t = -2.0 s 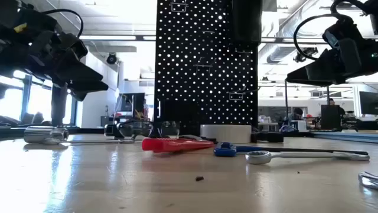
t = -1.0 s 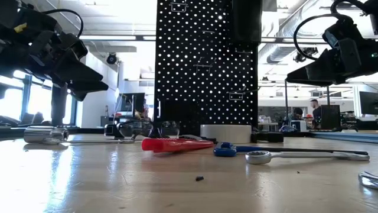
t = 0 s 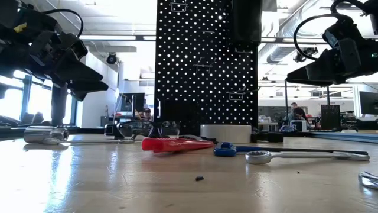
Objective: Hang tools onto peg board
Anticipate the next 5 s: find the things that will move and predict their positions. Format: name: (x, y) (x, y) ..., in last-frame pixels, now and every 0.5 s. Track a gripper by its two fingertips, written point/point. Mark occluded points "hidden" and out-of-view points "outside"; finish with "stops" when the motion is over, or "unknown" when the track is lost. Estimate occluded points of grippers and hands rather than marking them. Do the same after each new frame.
robot's right gripper: (286, 81)/(285, 84) (286, 81)/(285, 84) (286, 81)/(285, 84) (286, 81)/(285, 84) (286, 81)/(285, 84) (286, 81)/(285, 84) (286, 81)/(285, 84) (285, 86)/(284, 81) (293, 58)/(285, 65) (296, 11)/(287, 28) (246, 8)/(241, 19)

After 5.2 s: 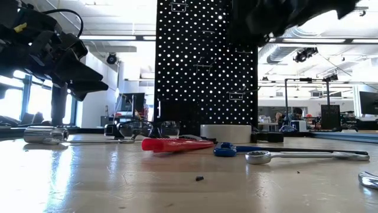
roll of masking tape: (226, 134) (226, 134) (226, 134) (226, 134) (226, 134) (226, 134) (232, 134) (240, 132) (251, 106) (262, 82) (262, 85)
metal spring clamp with black handles: (262, 137) (262, 137) (262, 137) (262, 137) (262, 137) (262, 137) (266, 137) (270, 137) stops
robot's right gripper: (224, 44)/(222, 50) (213, 103)/(211, 102) (209, 95)/(208, 95) (209, 95)/(208, 95) (212, 105)/(211, 103) (220, 132)/(220, 129) (223, 147)/(223, 143) (229, 147)/(229, 144) (252, 140)/(251, 135) (254, 97)/(255, 93) (253, 102)/(255, 97)

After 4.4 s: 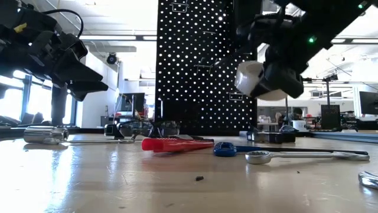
roll of masking tape: (262, 81) (262, 84) (262, 87) (258, 90) (250, 92) (250, 95) (252, 97) (254, 99) (256, 100) stops
robot's right gripper: (251, 97)/(252, 93) (256, 104)/(257, 99) (251, 103)/(253, 99) (243, 104)/(245, 100) (236, 107)/(238, 103) (235, 109)/(237, 105) (233, 113)/(237, 106) (232, 112)/(239, 102) (236, 113)/(242, 102) (236, 115)/(242, 104) (238, 116)/(244, 106)

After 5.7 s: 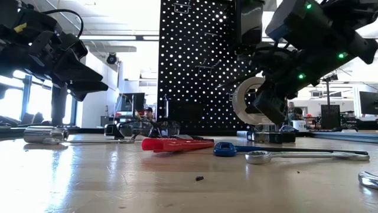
robot's right gripper: (245, 114)/(251, 103) (250, 114)/(255, 103) (253, 104)/(258, 94) (260, 76)/(261, 74) (256, 81)/(256, 81) (251, 87)/(251, 87) (249, 89)/(249, 89) (248, 91)/(248, 91) (252, 92)/(254, 90) (268, 97)/(269, 95) (299, 111)/(299, 109)

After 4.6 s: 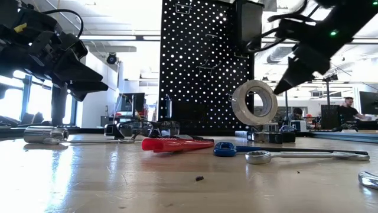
metal spring clamp with black handles: (270, 137) (270, 137) (270, 137) (270, 137) (270, 137) (269, 137) (265, 135) (258, 110) (223, 89) (205, 70) (212, 57)
robot's left gripper: (107, 86)/(102, 78) (107, 86)/(102, 78) (107, 85)/(102, 77) (109, 82)/(105, 74) (110, 80)/(105, 72) (113, 71)/(108, 62) (111, 68)/(106, 59) (114, 60)/(108, 50) (115, 44)/(107, 30) (131, 50)/(125, 37) (166, 52)/(165, 41)
robot's right gripper: (274, 99)/(275, 97) (303, 116)/(303, 114) (301, 131)/(303, 129) (284, 133)/(287, 131) (283, 144)/(285, 143) (281, 148)/(282, 148) (278, 149)/(278, 149) (272, 127)/(272, 127) (235, 91)/(235, 91) (216, 84)/(217, 84) (225, 64)/(225, 64)

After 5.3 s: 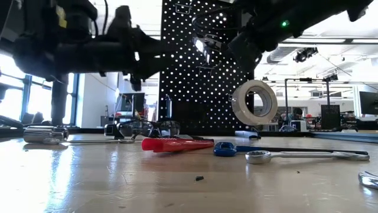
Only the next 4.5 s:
metal spring clamp with black handles: (216, 49) (215, 47) (214, 46) (213, 45) (213, 44) (213, 45) (209, 58) (210, 63) (212, 63) (215, 62)
robot's left gripper: (176, 61)/(177, 50) (187, 51)/(189, 40) (197, 56)/(201, 41) (207, 53)/(212, 36) (211, 50)/(213, 44) (211, 53)/(213, 48) (206, 77)/(208, 73) (207, 77)/(209, 74) (208, 80)/(211, 77) (212, 76)/(215, 73)
robot's right gripper: (227, 57)/(227, 57) (224, 54)/(224, 54) (222, 50)/(222, 50) (219, 50)/(219, 50) (222, 51)/(222, 51) (224, 55)/(226, 53) (232, 60)/(239, 53) stops

